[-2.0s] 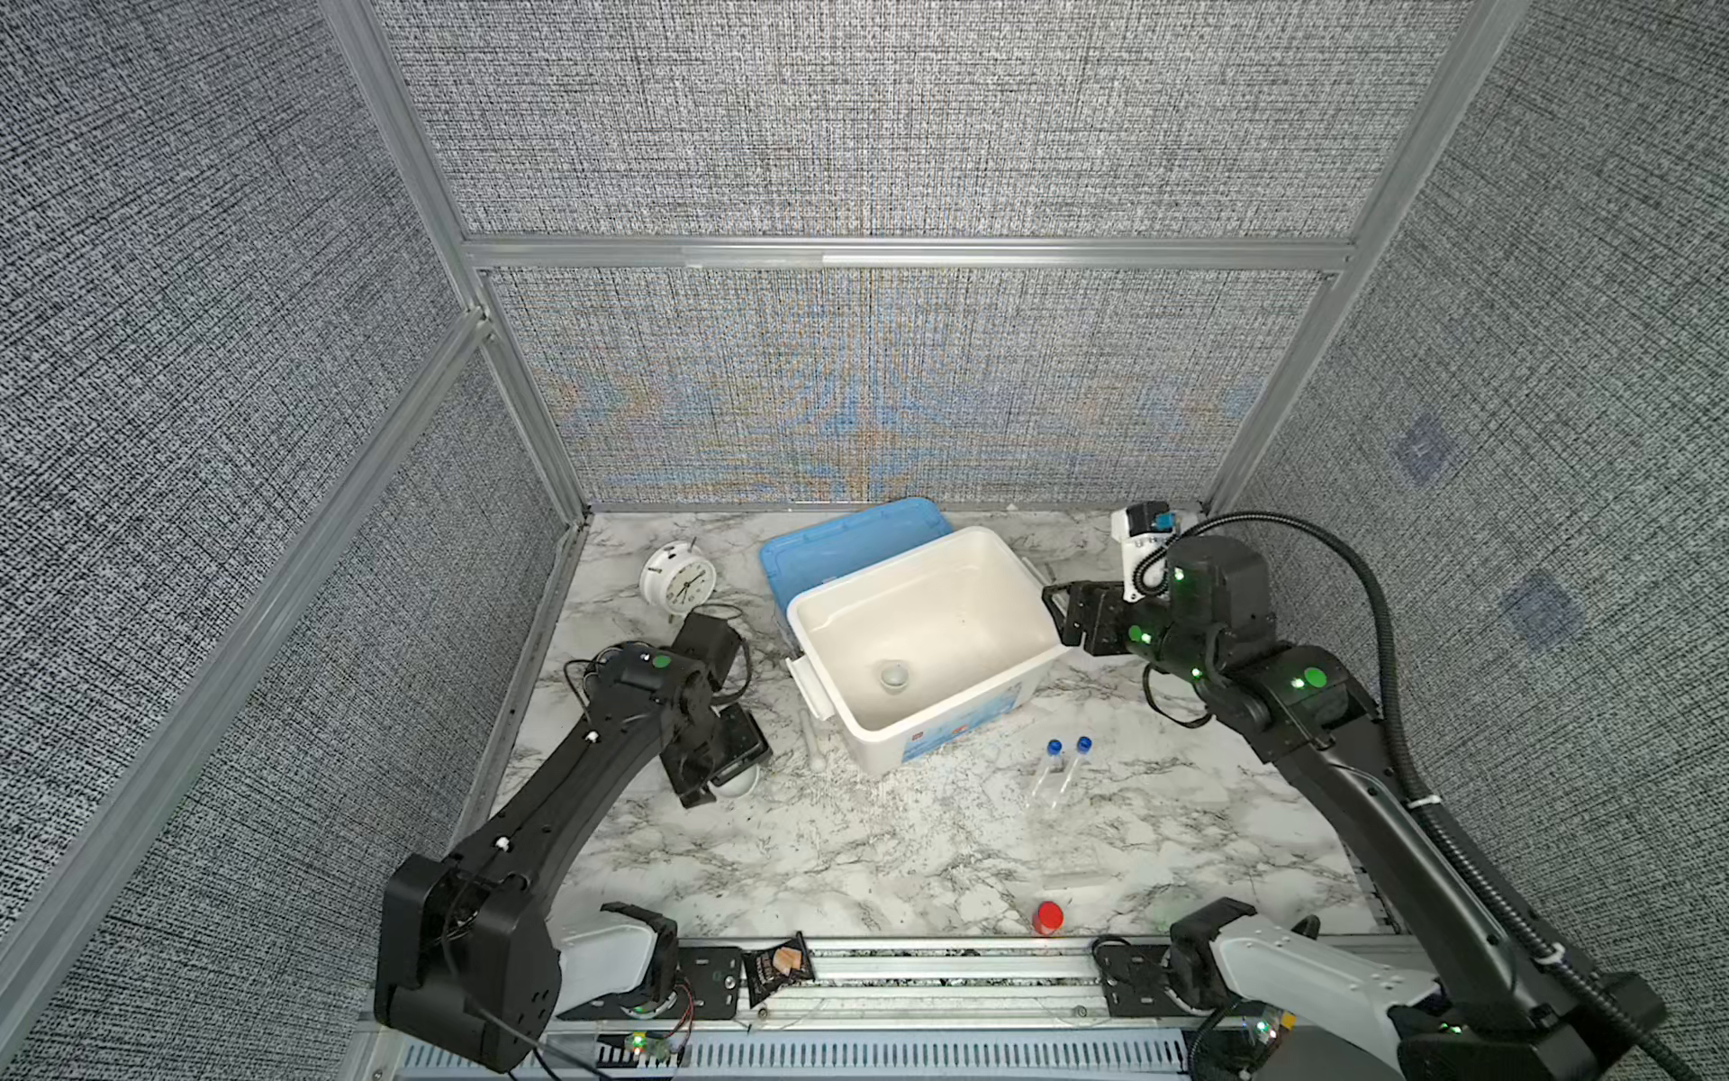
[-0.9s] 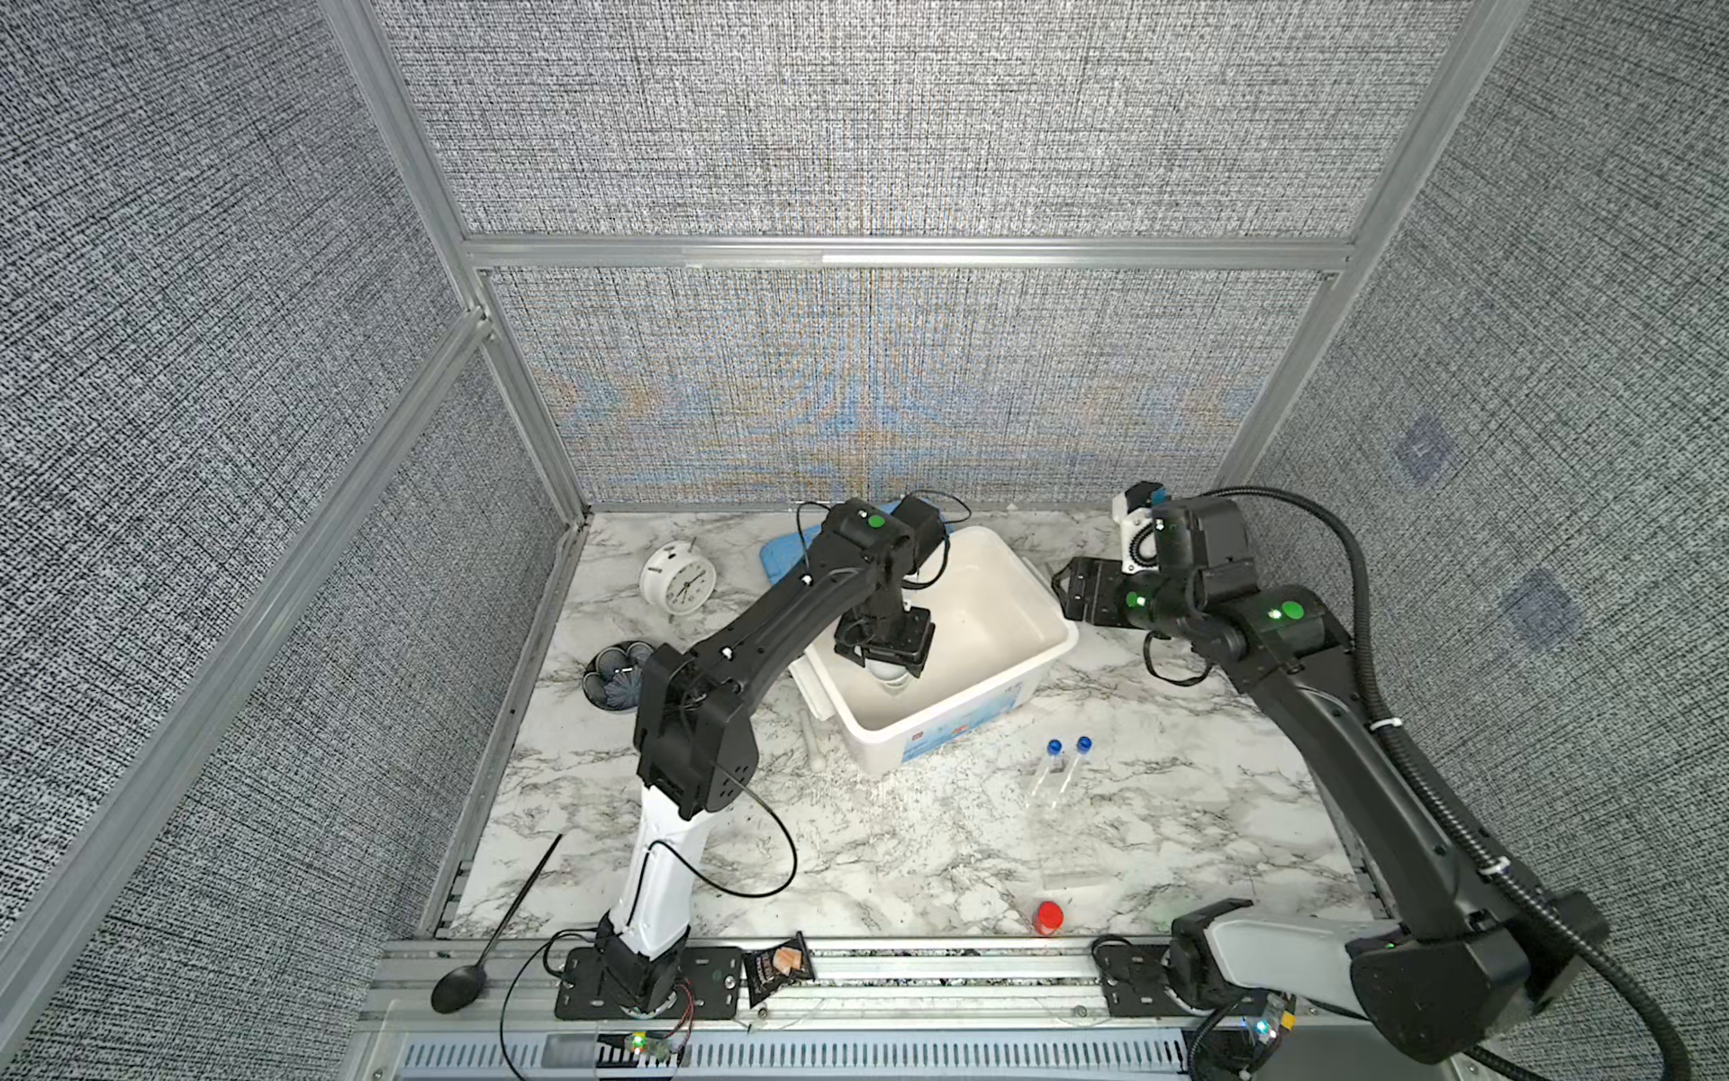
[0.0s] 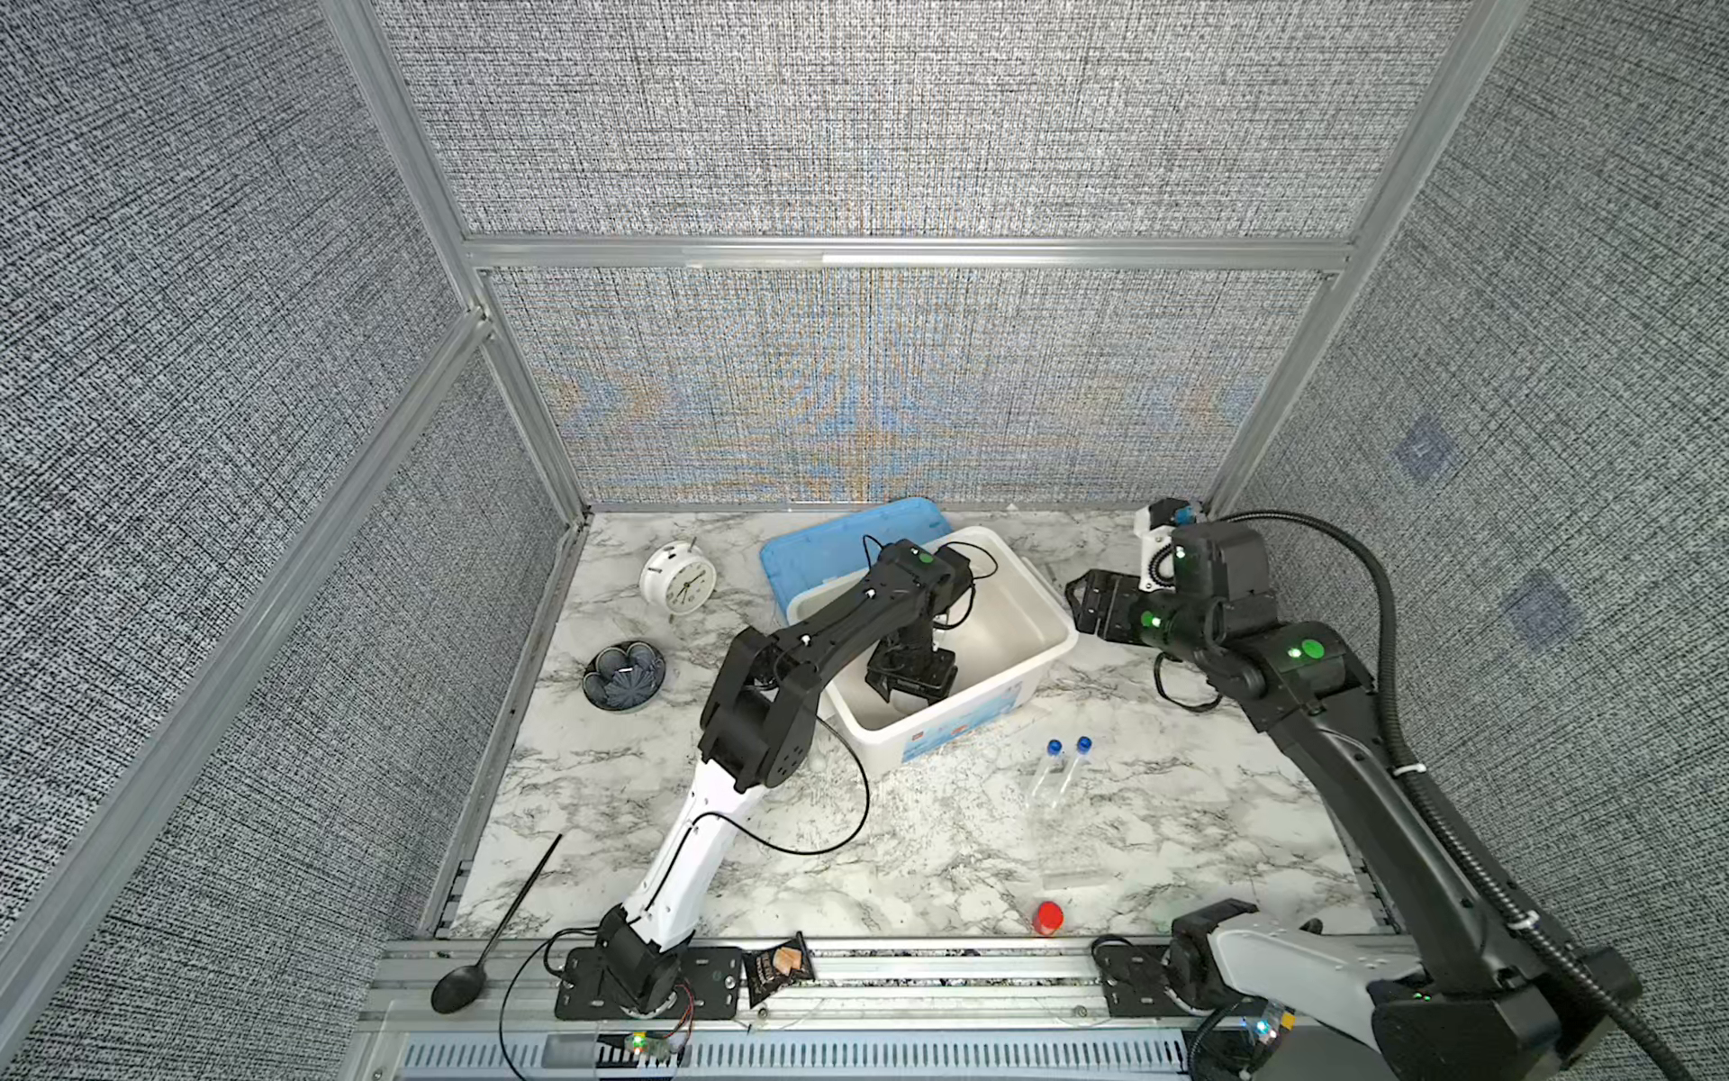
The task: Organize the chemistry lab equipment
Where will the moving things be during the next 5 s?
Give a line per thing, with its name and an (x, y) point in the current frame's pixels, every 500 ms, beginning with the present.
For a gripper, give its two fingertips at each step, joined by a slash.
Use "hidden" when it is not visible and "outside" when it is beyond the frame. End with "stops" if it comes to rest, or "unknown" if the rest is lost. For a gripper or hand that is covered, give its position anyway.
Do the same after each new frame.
robot's left gripper: (892, 699)/(934, 712) (898, 689)/(936, 706) (906, 674)/(951, 692) (892, 609)/(945, 627) (761, 677)/(807, 672) (756, 739)/(793, 717) (776, 753)/(804, 728) (795, 748)/(818, 729) (797, 754)/(814, 742) (796, 756)/(805, 751) (777, 760)/(785, 756)
robot's right gripper: (1070, 588)/(1127, 597) (1074, 585)/(1132, 590) (1075, 568)/(1137, 565) (1089, 559)/(1155, 550) (1077, 560)/(1141, 552) (1074, 564)/(1137, 555) (1074, 569)/(1137, 560) (1072, 567)/(1136, 560) (1072, 554)/(1135, 550) stops

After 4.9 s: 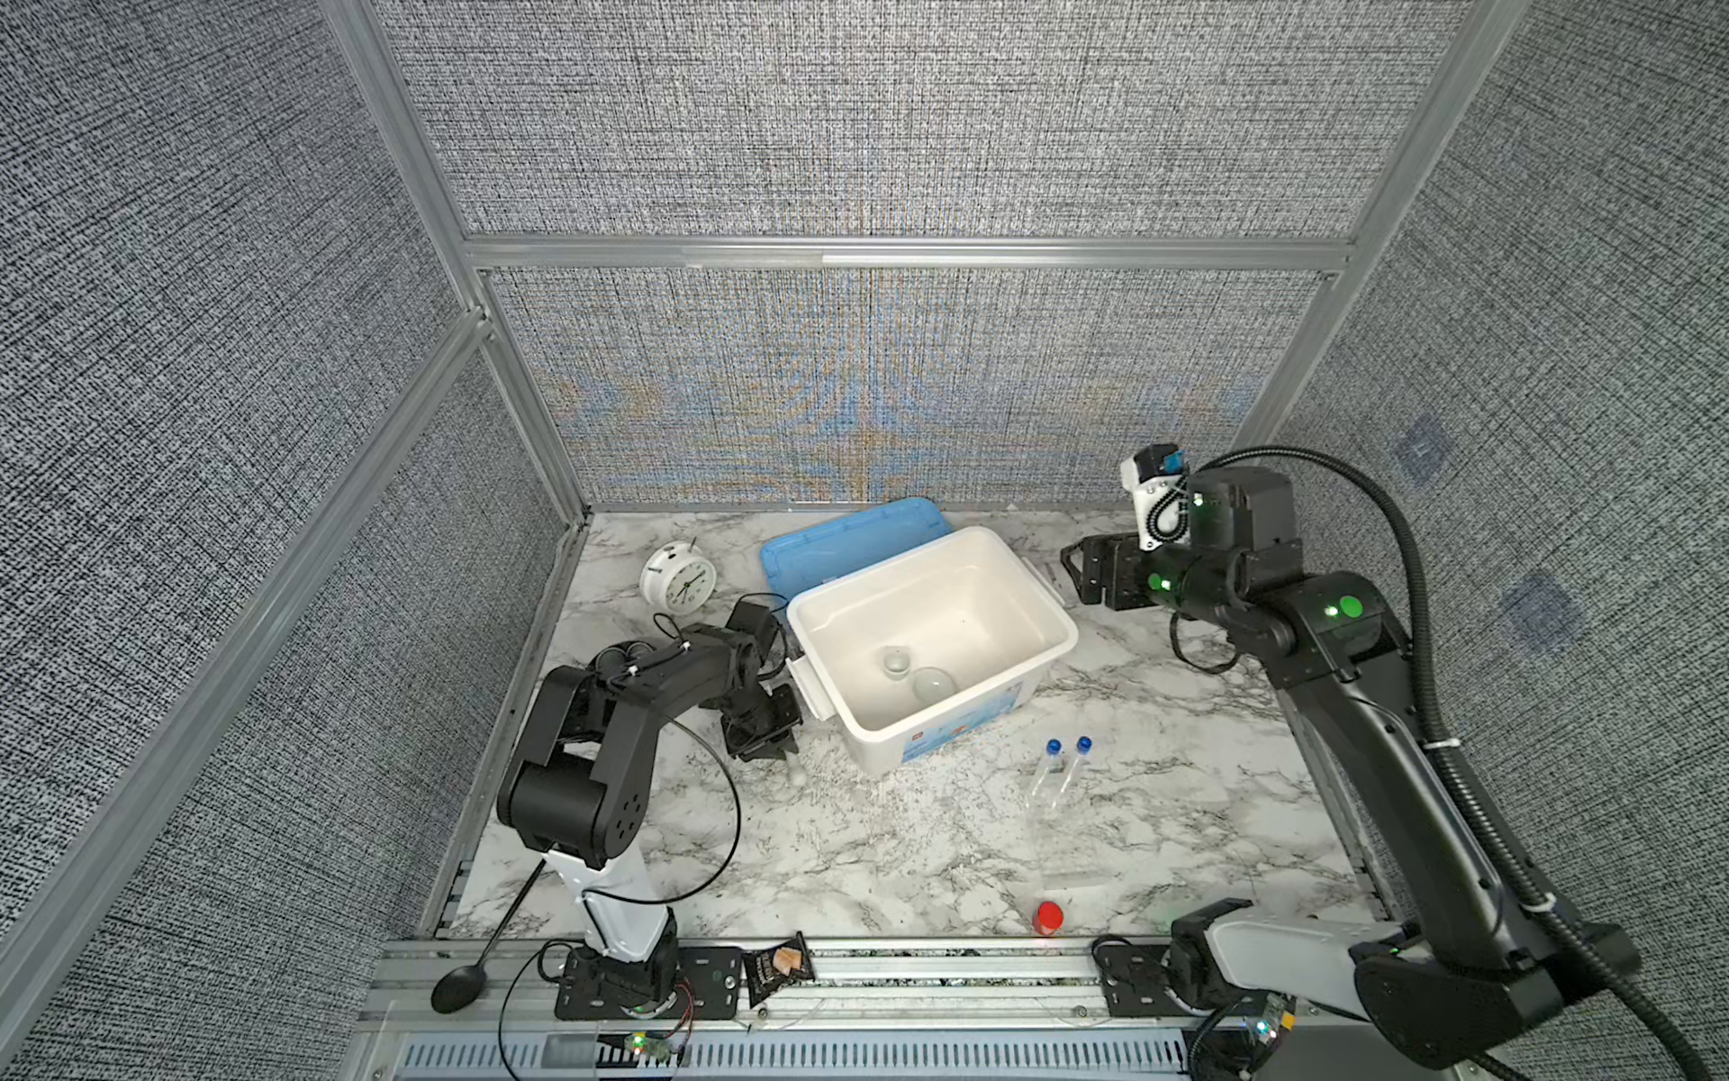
clear glass cylinder: (778, 746) (759, 735) (784, 695) (808, 654) (822, 639) (863, 616) (937, 620) (964, 630) stops
robot's left gripper: (785, 756)/(793, 752) (770, 740)/(778, 736) (770, 687)/(778, 683) (806, 640)/(813, 635) (826, 636)/(832, 631) (820, 637)/(839, 619) (712, 684)/(777, 650) (645, 752)/(714, 715) (660, 757)/(721, 719) (676, 749)/(718, 721) (698, 746)/(716, 734)
robot's right gripper: (1064, 554)/(1126, 547) (986, 592)/(1041, 573) (852, 677)/(893, 662) (805, 691)/(839, 685) (814, 663)/(830, 663) (848, 644)/(858, 644) (939, 633)/(952, 628) (969, 634)/(980, 626) (977, 642)/(994, 629) (976, 609)/(1002, 595) (1001, 603)/(1031, 588)

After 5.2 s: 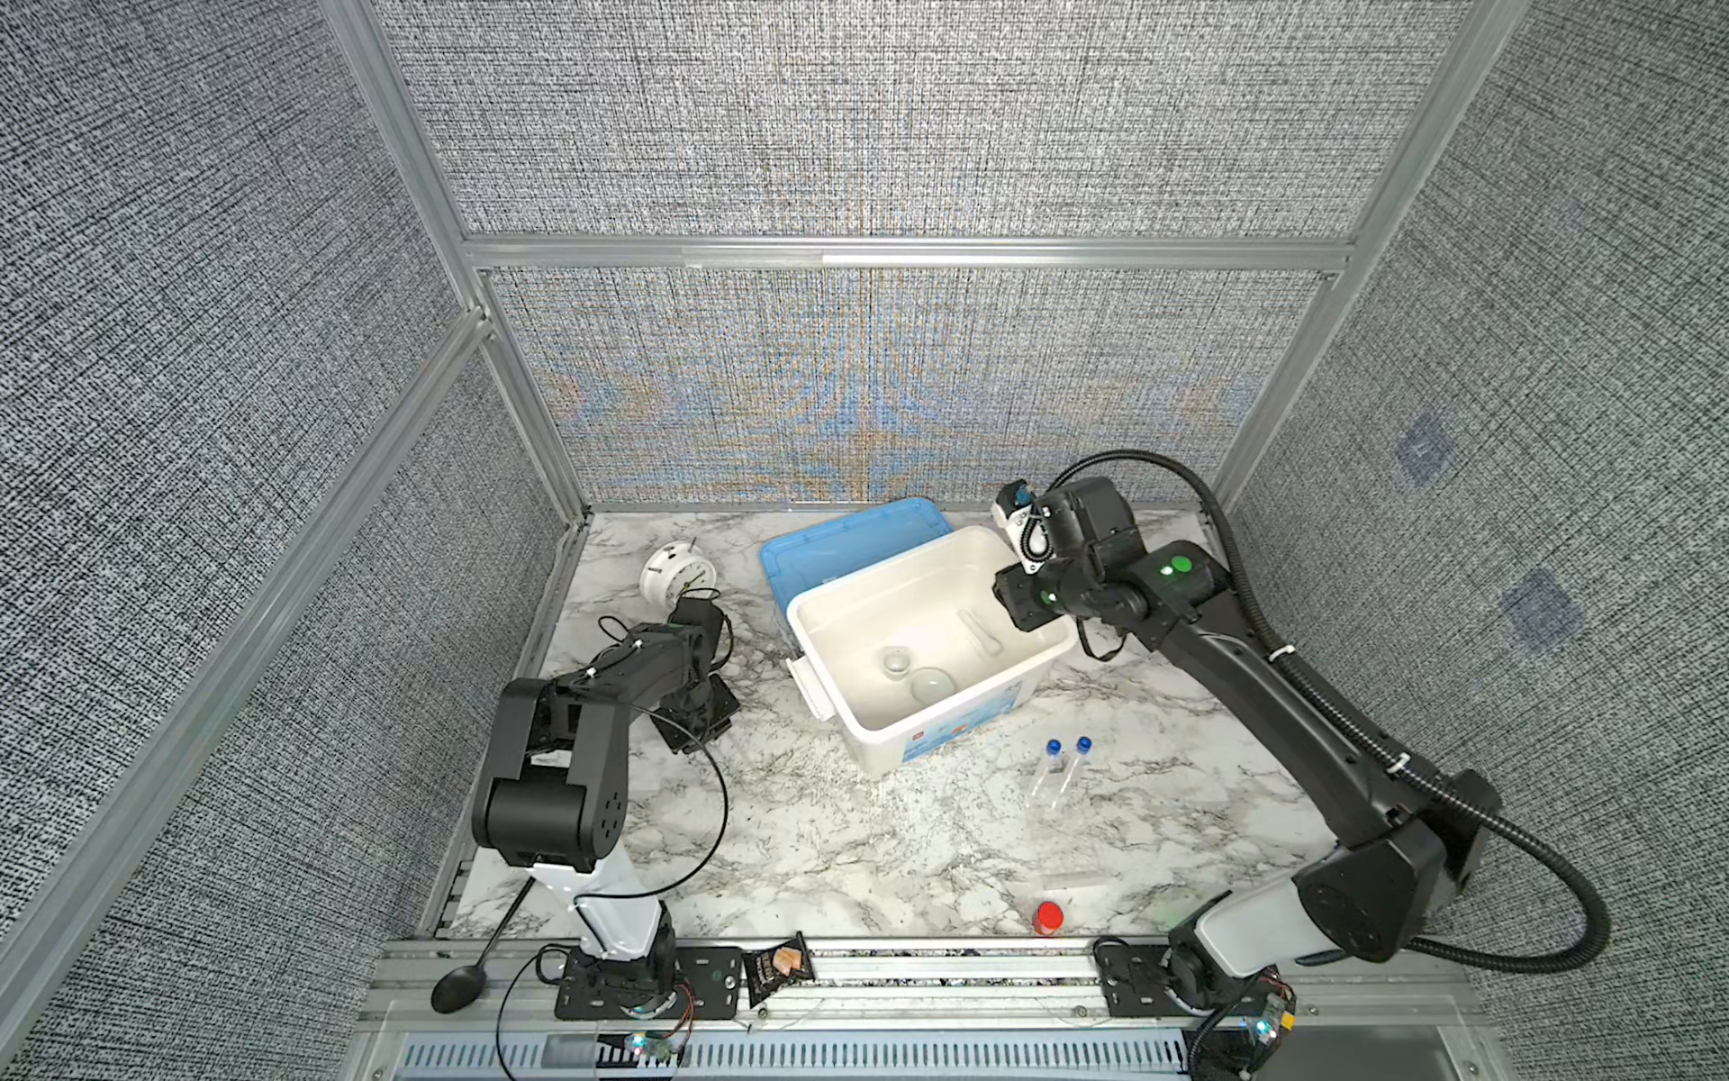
clear glass tube: (702, 740) (702, 732) (721, 657) (759, 651) (805, 654) (933, 625) (948, 635) (975, 640) (981, 640) (981, 640) hidden
robot's left gripper: (703, 747)/(715, 740) (705, 734)/(710, 729) (724, 651)/(730, 646) (758, 645)/(762, 639) (752, 658)/(774, 614) (726, 693)/(766, 656) (708, 707)/(754, 676) (707, 708)/(753, 677) (703, 716)/(736, 697) (713, 722)/(726, 715) (716, 700)/(722, 696)
robot's right gripper: (997, 590)/(1027, 576) (955, 598)/(984, 584) (802, 677)/(827, 662) (763, 674)/(782, 669) (810, 658)/(811, 658) (936, 625)/(937, 625) (957, 641)/(957, 641) (940, 628)/(962, 619) (963, 598)/(989, 588) (955, 592)/(981, 584) (911, 612)/(936, 603)

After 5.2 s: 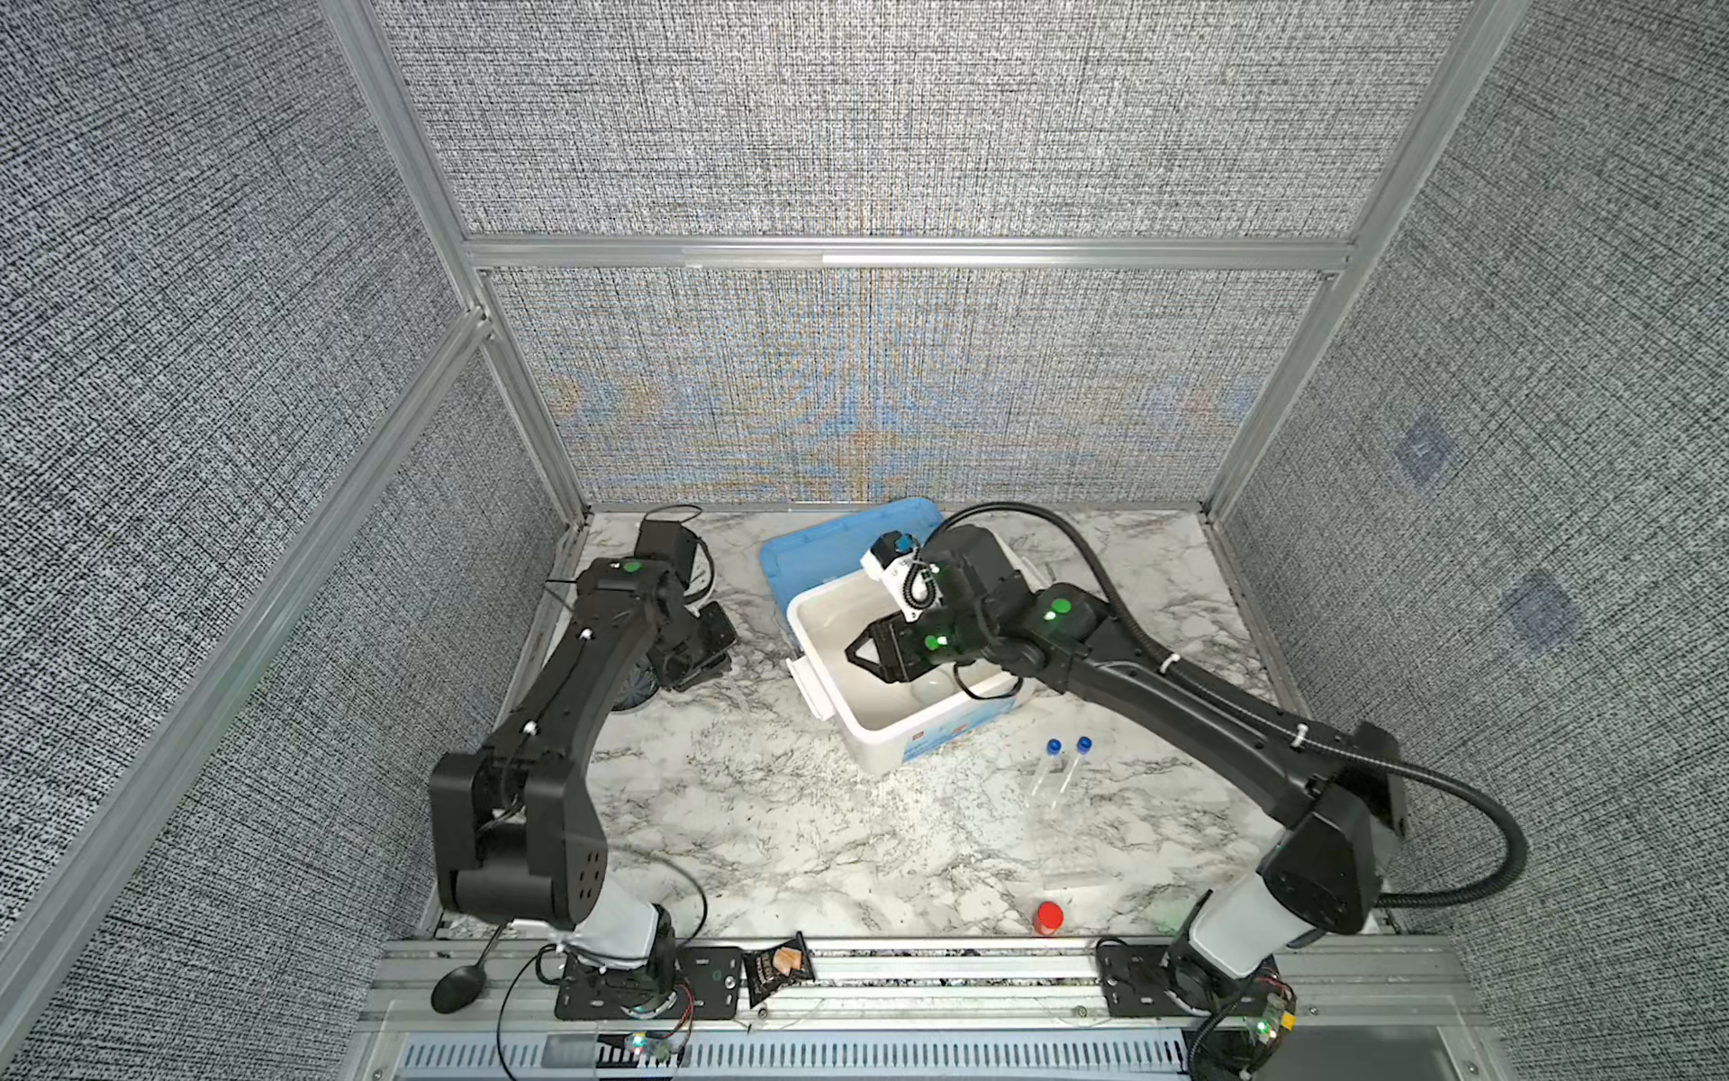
thin clear pipette: (716, 673) (750, 647) (794, 638) (867, 629) (920, 631) (932, 646) stops
robot's left gripper: (721, 672)/(728, 668) (757, 623)/(759, 621) (764, 620)/(778, 605) (755, 615)/(777, 594) (754, 632)/(777, 612) (753, 650)/(779, 630) (753, 664)/(780, 643) (751, 671)/(781, 650) (762, 672)/(794, 646) (768, 664)/(798, 637) (758, 646)/(790, 619)
robot's right gripper: (850, 651)/(877, 639) (763, 691)/(789, 683) (787, 678)/(793, 678) (860, 634)/(862, 634) (938, 629)/(939, 628) (939, 635)/(939, 635) (928, 645)/(937, 641) (925, 621)/(947, 610) (974, 582)/(1021, 562) (1024, 591)/(1063, 582) (1049, 622)/(1067, 619)

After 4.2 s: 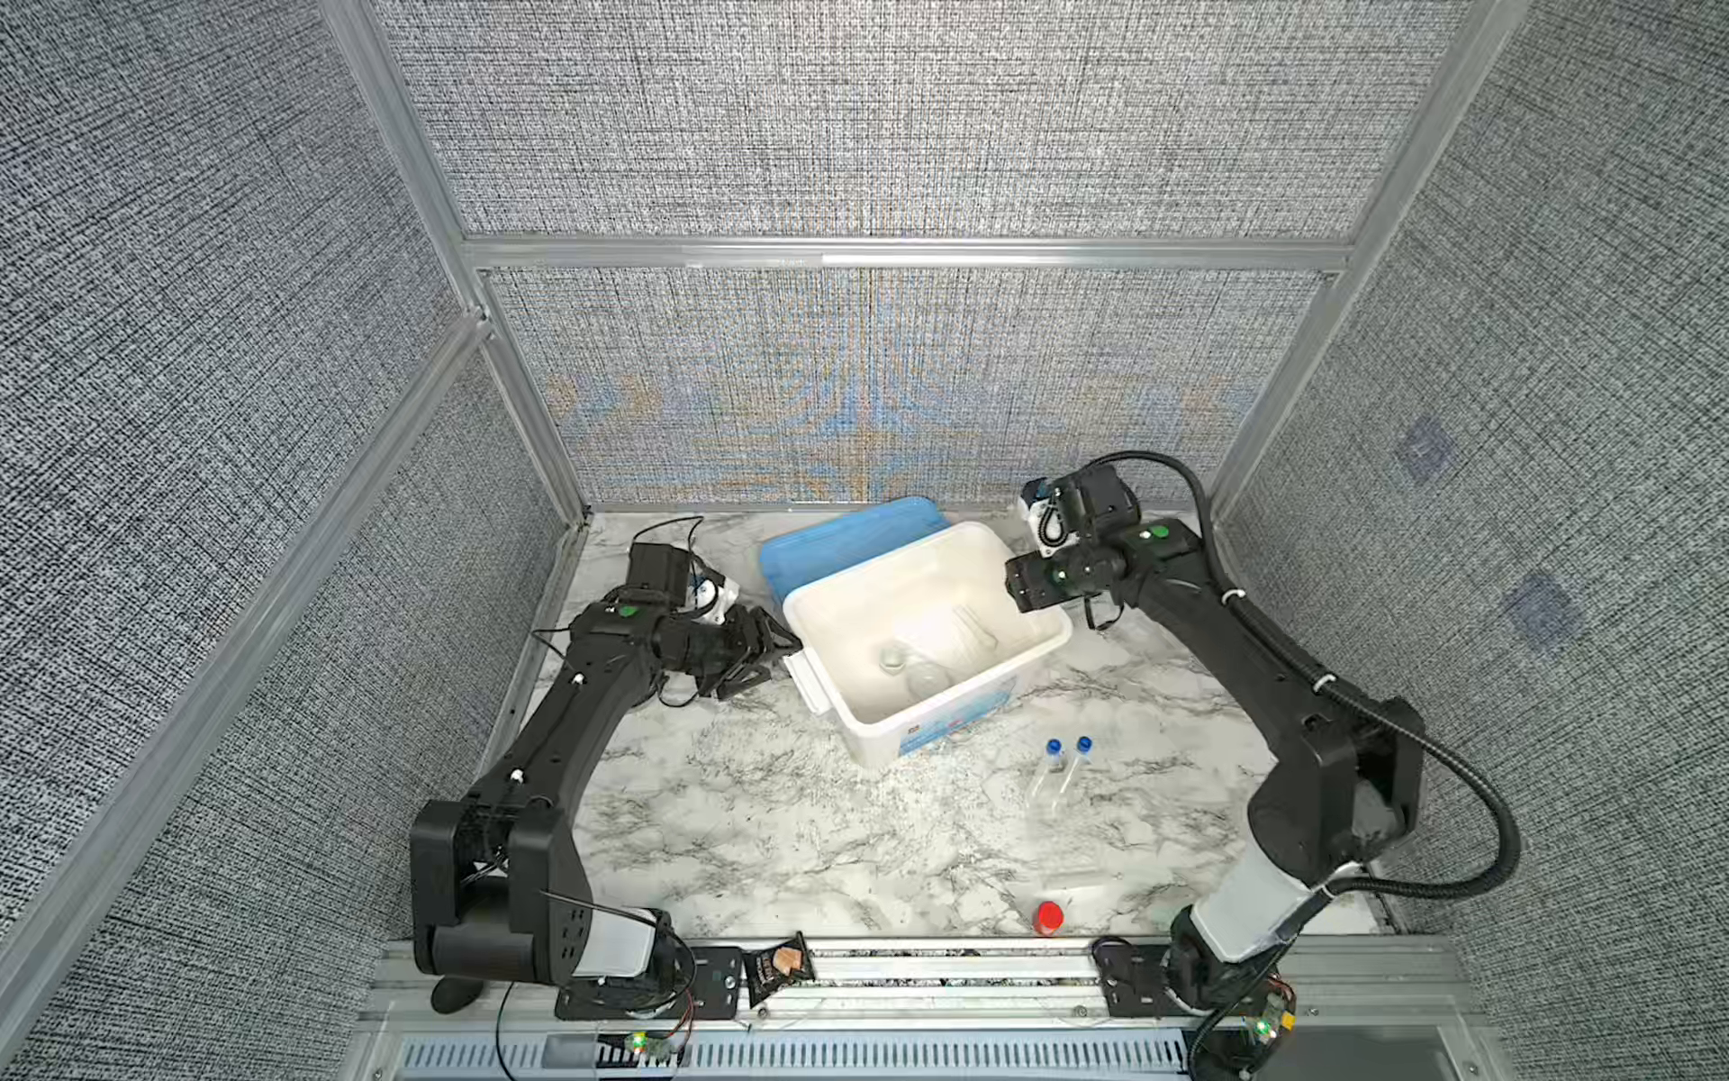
blue bin lid: (862, 565) (862, 565) (862, 565) (862, 565) (862, 565) (867, 565) (863, 567) (856, 565) (843, 554) (843, 527) (852, 520)
clear glass cylinder: (975, 630) (985, 634) (995, 637) (1008, 646) stops
clear glass tube: (978, 635) (988, 639) (997, 643) (1010, 651) stops
robot's left gripper: (770, 672)/(800, 645) (764, 657)/(794, 630) (751, 635)/(784, 608) (735, 638)/(770, 613) (750, 629)/(783, 611) (773, 630)/(797, 618) (782, 630)/(785, 629) (767, 624)/(769, 623) (752, 596)/(754, 596) (747, 578)/(749, 577) (768, 576)/(770, 575)
robot's right gripper: (1009, 587)/(1057, 571) (1029, 604)/(1058, 599) (1060, 629)/(1075, 628) (1082, 657)/(1094, 659) (1069, 653)/(1091, 661) (1100, 605)/(1129, 616) (1099, 599)/(1130, 609) (1090, 606)/(1121, 615) (1072, 615)/(1101, 623) (1019, 582)/(1047, 584) (1003, 568)/(1031, 572)

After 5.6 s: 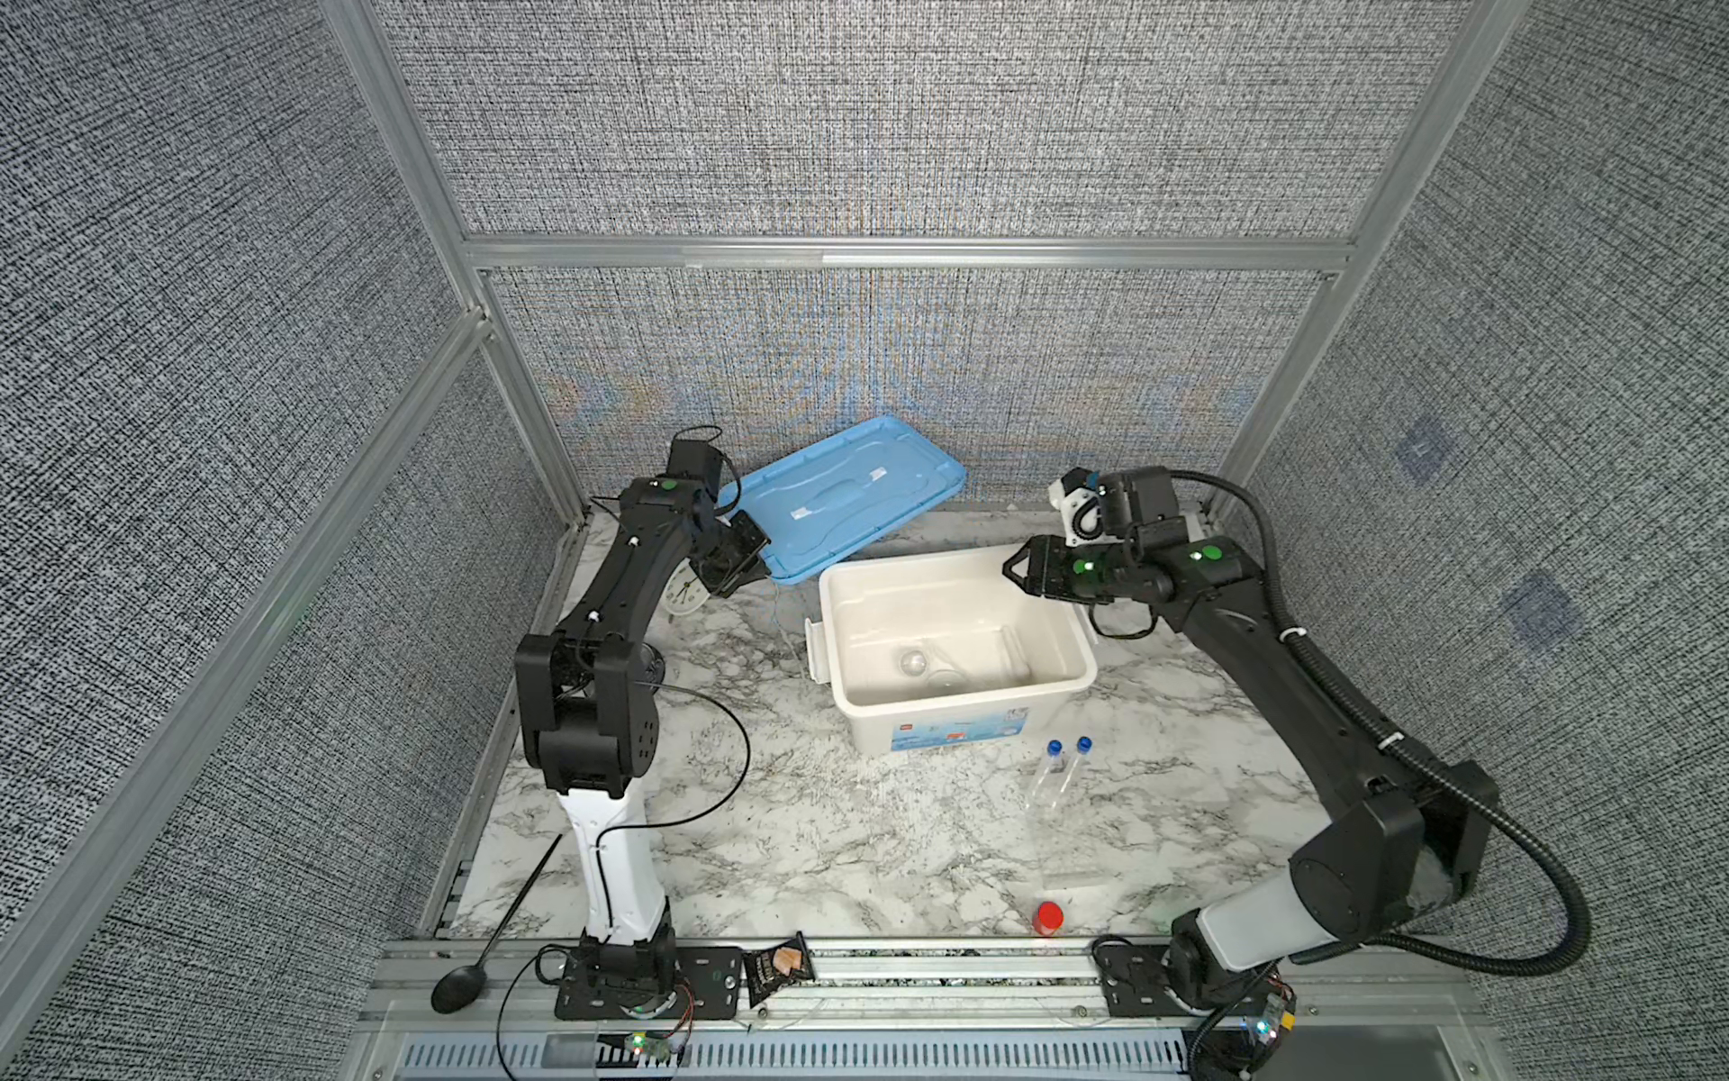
blue bin lid: (843, 497) (851, 468) (876, 441) (884, 429) (888, 425) (877, 427) (868, 415) (926, 402) (941, 468) (948, 549) (959, 586)
robot's left gripper: (766, 573)/(767, 572) (771, 554)/(772, 552) (794, 555)/(795, 554) (812, 555)/(813, 553) (831, 564)/(832, 562) (838, 572)/(839, 571) (846, 577)/(852, 566) (827, 593)/(859, 552) (772, 592)/(808, 550) (768, 608)/(804, 565) (757, 622)/(796, 581)
robot's right gripper: (1005, 569)/(1034, 574) (1006, 559)/(1043, 566) (967, 512)/(995, 528) (903, 478)/(928, 491) (893, 473)/(910, 478) (880, 477)/(894, 480) (889, 477)/(897, 478) (966, 468)/(977, 465) (1040, 512)/(1050, 503) (1025, 565)/(1029, 555) (998, 603)/(999, 594)

